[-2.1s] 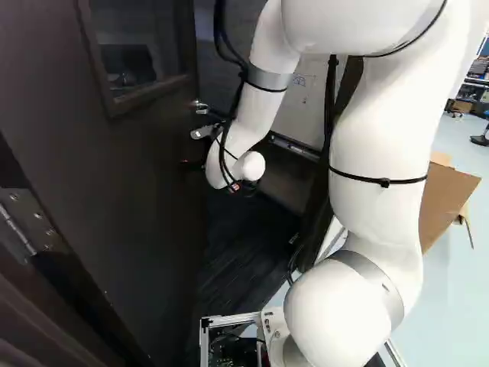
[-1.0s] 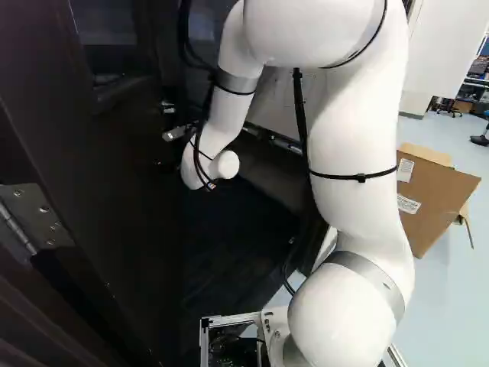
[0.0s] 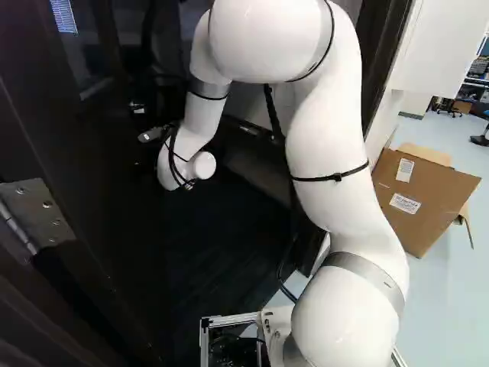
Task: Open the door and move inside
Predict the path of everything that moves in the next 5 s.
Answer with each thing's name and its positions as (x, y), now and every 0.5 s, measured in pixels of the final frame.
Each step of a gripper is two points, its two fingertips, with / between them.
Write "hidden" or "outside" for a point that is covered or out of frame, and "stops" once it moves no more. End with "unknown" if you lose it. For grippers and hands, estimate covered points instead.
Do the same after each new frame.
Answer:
dark brown door with window: (89, 170) (81, 174) (73, 179) (64, 189) (56, 203) (53, 215) (50, 224) stops
robot's right gripper: (136, 164)/(165, 150) (123, 166)/(153, 151) (111, 168)/(142, 152) (95, 173)/(127, 154) (79, 178)/(111, 157) (62, 184)/(95, 160) (52, 187)/(84, 162) (55, 187)/(87, 162) (67, 186)/(99, 161) (84, 182)/(115, 159) (102, 177)/(132, 157)

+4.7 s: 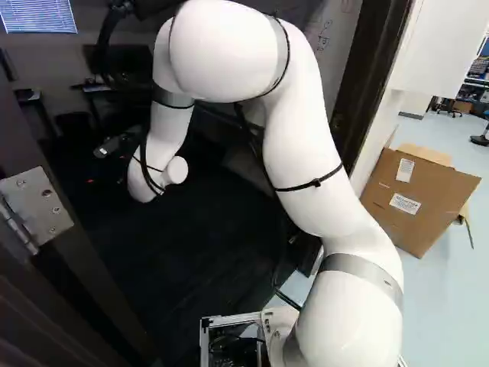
robot's right gripper: (91, 180)/(122, 158) (109, 175)/(139, 156) (126, 171)/(155, 154) (141, 167)/(169, 152) (156, 164)/(183, 150) (170, 161)/(197, 149) (183, 158)/(209, 148) (195, 156)/(221, 147) (206, 155)/(232, 147) (217, 156)/(244, 148) (229, 158)/(256, 151)

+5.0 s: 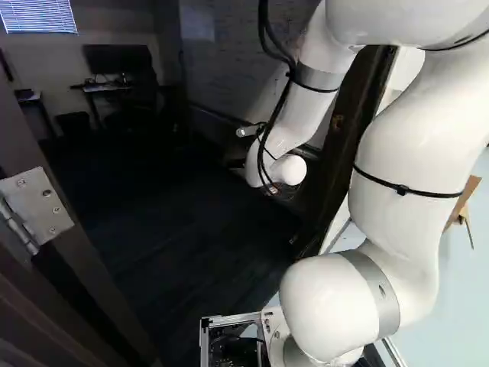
dark brown door with window: (50, 225) (50, 225) (50, 228) (49, 240) (48, 248) (50, 228) (52, 208) (69, 188) (85, 168) (106, 158) (103, 159)
robot's right gripper: (229, 158)/(256, 151) (240, 160)/(268, 155) stops

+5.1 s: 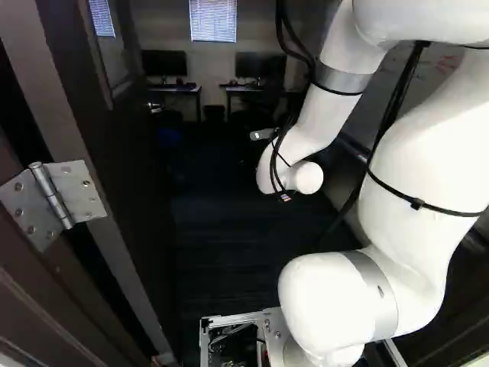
dark brown door with window: (102, 159) (93, 162) (87, 173) (82, 183) (78, 189) (75, 192) (72, 196) (68, 203) (61, 218) (55, 249) (50, 292)

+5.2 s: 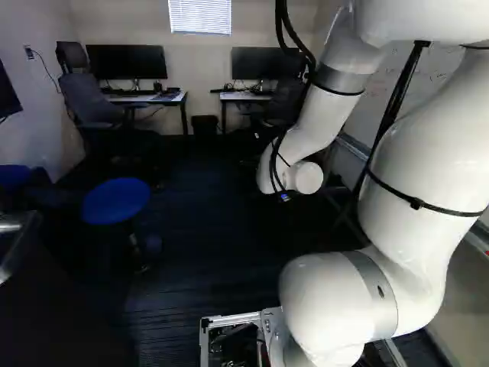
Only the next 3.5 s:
dark brown door with window: (47, 310) (40, 325) stops
robot's right gripper: (242, 161)/(270, 155) (242, 161)/(270, 155) (242, 161)/(270, 155) (242, 161)/(271, 156) (246, 162)/(276, 158) (250, 164)/(282, 162) (253, 166)/(286, 164) (253, 166)/(286, 165)

